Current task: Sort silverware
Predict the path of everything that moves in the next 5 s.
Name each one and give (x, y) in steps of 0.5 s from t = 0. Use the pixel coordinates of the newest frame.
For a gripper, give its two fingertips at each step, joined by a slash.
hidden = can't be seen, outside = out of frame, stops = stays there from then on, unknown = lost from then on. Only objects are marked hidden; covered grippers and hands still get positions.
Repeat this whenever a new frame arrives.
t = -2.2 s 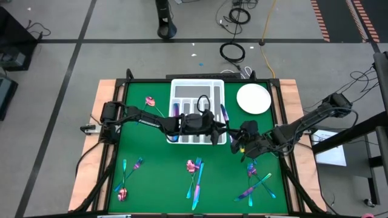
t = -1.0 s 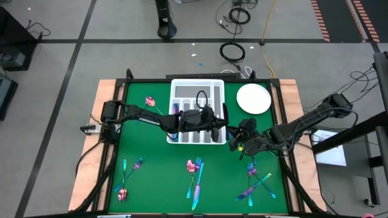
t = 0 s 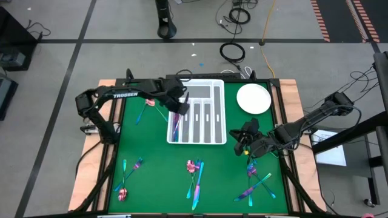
iridescent knife: (181, 113) (176, 117) (175, 121) stops
robot's left gripper: (184, 113)/(184, 113) (177, 117)/(177, 117) (177, 119)/(178, 119) (177, 118)/(179, 118) (181, 113)/(183, 114) (185, 120)/(186, 124) (190, 151)/(189, 155) (190, 162)/(189, 166) (199, 154)/(199, 159) stops
robot's right gripper: (229, 132)/(230, 131) (230, 134)/(231, 133) (230, 134)/(231, 133) (230, 134)/(231, 133) (230, 135)/(231, 134) (230, 142)/(231, 141) (235, 172)/(235, 170) (245, 194)/(245, 192) (252, 193)/(250, 188) (257, 190)/(255, 184) (256, 188)/(255, 182)

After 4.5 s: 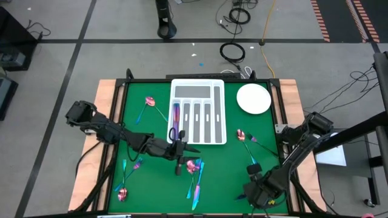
iridescent knife: (253, 188) (253, 188) (250, 188) (246, 189) (241, 179) (235, 161) (229, 147) (227, 142) (224, 138) (222, 133) (219, 127)
iridescent fork: (250, 184) (250, 184) (248, 183) (245, 183) (243, 182) stops
robot's left gripper: (201, 153)/(201, 158) (201, 153)/(200, 158) (201, 153)/(200, 158) (201, 153)/(200, 158) (201, 153)/(200, 158) (202, 152)/(202, 158) (206, 137)/(207, 142) (213, 130)/(214, 135) (214, 124)/(216, 129) (221, 120)/(223, 124) (221, 121)/(221, 121)
robot's right gripper: (257, 190)/(255, 184) (256, 188)/(255, 182) (256, 186)/(255, 186) (253, 187)/(253, 186) (241, 184)/(241, 184) (233, 163)/(233, 163) (223, 137)/(224, 137) (220, 128)/(220, 128) stops

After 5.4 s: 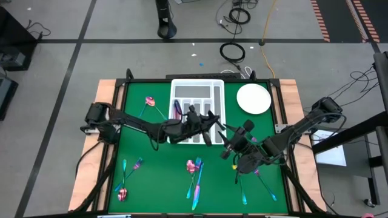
iridescent knife: (216, 122) (198, 108) (175, 107) (176, 119) (176, 122) stops
robot's left gripper: (220, 116)/(220, 116) (202, 102)/(202, 102) (178, 102)/(178, 102) (180, 116)/(180, 116) (179, 117)/(179, 117) (178, 114)/(178, 114) (177, 115)/(179, 115) (187, 117)/(189, 118) (193, 154)/(195, 156) (203, 169)/(204, 171) (205, 180)/(207, 183)
robot's right gripper: (219, 131)/(224, 125) (223, 136)/(229, 128) stops

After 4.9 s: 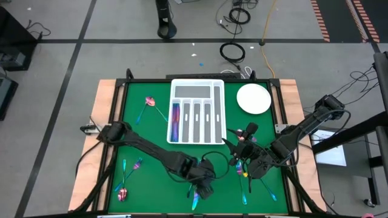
iridescent knife: (198, 187) (198, 187) (198, 187) (198, 187) (198, 187) (197, 187) (194, 185) (191, 184) stops
robot's left gripper: (207, 182)/(208, 185) (202, 170)/(204, 173) (201, 172)/(206, 177) (199, 176)/(204, 181) (198, 176)/(203, 181) (197, 176)/(201, 181) (193, 175)/(195, 177) (193, 175)/(195, 177) (193, 174)/(195, 176) (197, 176)/(197, 176) (200, 173)/(200, 174)
robot's right gripper: (223, 137)/(227, 129) (224, 143)/(228, 134) (223, 146)/(227, 137) stops

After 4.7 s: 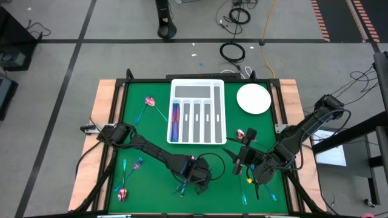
iridescent knife: (190, 182) (190, 181) (190, 182) (190, 183) (190, 183) (189, 180) (191, 182) hidden hidden hidden (176, 101)
robot's left gripper: (198, 176)/(199, 176) (199, 173)/(200, 174) (197, 175)/(197, 176) (194, 176)/(197, 181) (192, 175)/(194, 179) (192, 177)/(193, 178) (198, 177)/(199, 178) (196, 169)/(196, 170) (187, 143)/(186, 144) (181, 128)/(180, 129) (175, 108)/(174, 109)
robot's right gripper: (223, 147)/(226, 138) (223, 147)/(226, 138) (223, 147)/(226, 138) (223, 147)/(226, 138) (223, 147)/(226, 138) (223, 147)/(226, 138) (223, 147)/(226, 138) (223, 147)/(226, 138) (222, 148)/(226, 139) (221, 139)/(224, 130) (227, 130)/(230, 122)

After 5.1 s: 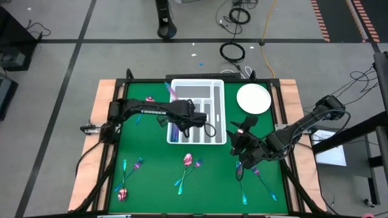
iridescent knife: (176, 101) (187, 101) (188, 101) (189, 101) (189, 101) (189, 100) (189, 100) (189, 100) (190, 99) (181, 105) (173, 113)
robot's left gripper: (173, 109)/(173, 109) (176, 109)/(176, 109) (182, 87)/(183, 88) (179, 93)/(184, 97) (184, 101)/(188, 106) (185, 99)/(189, 104) (184, 104)/(189, 108) (188, 107)/(189, 108) (190, 105)/(191, 105) (178, 109)/(179, 110) (172, 119)/(173, 120)

